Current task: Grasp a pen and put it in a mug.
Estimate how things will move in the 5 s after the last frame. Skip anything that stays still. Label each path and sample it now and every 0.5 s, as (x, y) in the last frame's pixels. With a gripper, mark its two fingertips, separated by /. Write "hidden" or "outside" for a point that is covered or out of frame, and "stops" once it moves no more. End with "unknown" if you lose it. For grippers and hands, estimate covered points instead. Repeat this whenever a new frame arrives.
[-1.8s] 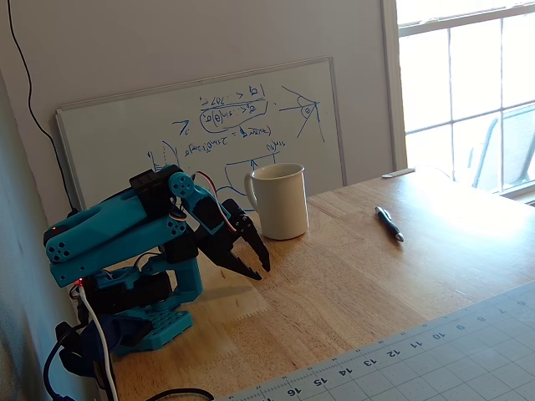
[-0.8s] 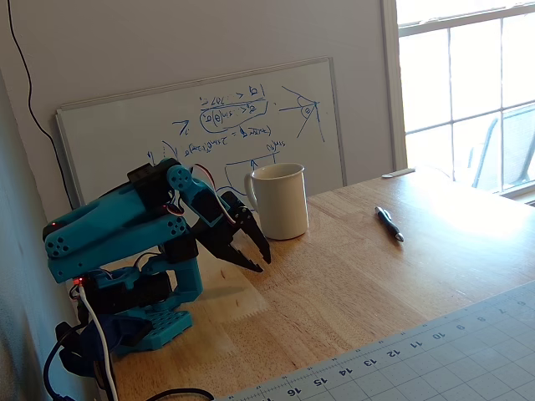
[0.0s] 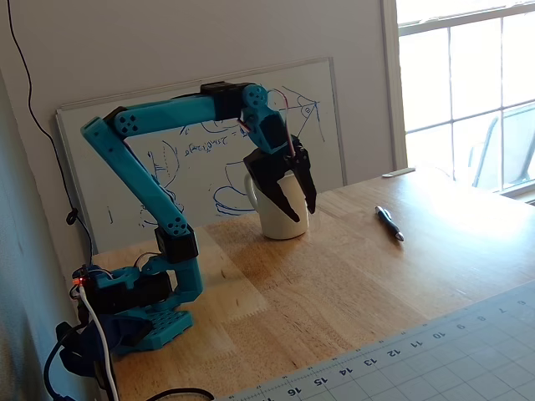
black and silver pen: (389, 224) (389, 224) (389, 224) (389, 224) (389, 224) (389, 225) (390, 223) (393, 195) (372, 160) (352, 120) (324, 113)
black robot gripper: (298, 221)/(313, 213) (340, 228)/(370, 216) (354, 216)/(384, 208) (367, 226)/(397, 218) (378, 235)/(408, 227) (381, 240)/(402, 234) (383, 238)/(391, 234) (386, 212)/(394, 208) (380, 166)/(387, 160) (369, 107)/(373, 101) (338, 88)/(341, 84)

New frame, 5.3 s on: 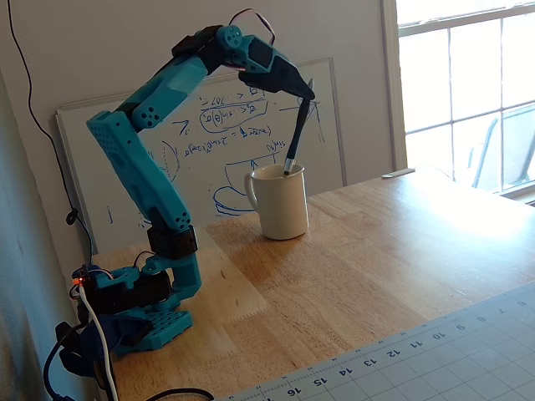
black and silver pen: (299, 127) (272, 107) (278, 135) (285, 162) (284, 184) stops
black robot gripper: (312, 99)/(314, 94) (279, 78)/(278, 73) (281, 98)/(277, 88) (282, 118)/(276, 104) (285, 127)/(277, 111) (294, 134)/(289, 116) (301, 163)/(299, 147) (302, 212)/(301, 206) (270, 273)/(273, 268) (262, 281)/(266, 275) (262, 279)/(266, 273)

